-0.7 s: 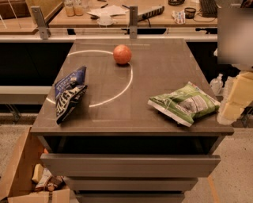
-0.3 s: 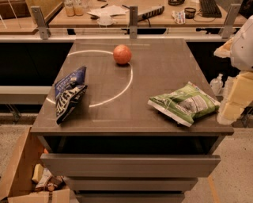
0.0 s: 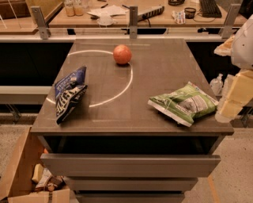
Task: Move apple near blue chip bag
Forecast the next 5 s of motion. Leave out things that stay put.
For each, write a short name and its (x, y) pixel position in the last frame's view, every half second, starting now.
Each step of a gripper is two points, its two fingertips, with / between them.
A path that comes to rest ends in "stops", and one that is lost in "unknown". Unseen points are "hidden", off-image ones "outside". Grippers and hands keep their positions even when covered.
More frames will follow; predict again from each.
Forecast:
robot gripper: (221, 119)/(215, 52) (204, 98)/(217, 48) (186, 82)/(208, 43) (173, 72)/(198, 39) (162, 68)/(189, 36) (145, 69)/(168, 40) (130, 71)/(151, 43) (119, 71)/(138, 46) (116, 68)/(129, 48) (113, 65)/(123, 50) (113, 65)/(122, 50)

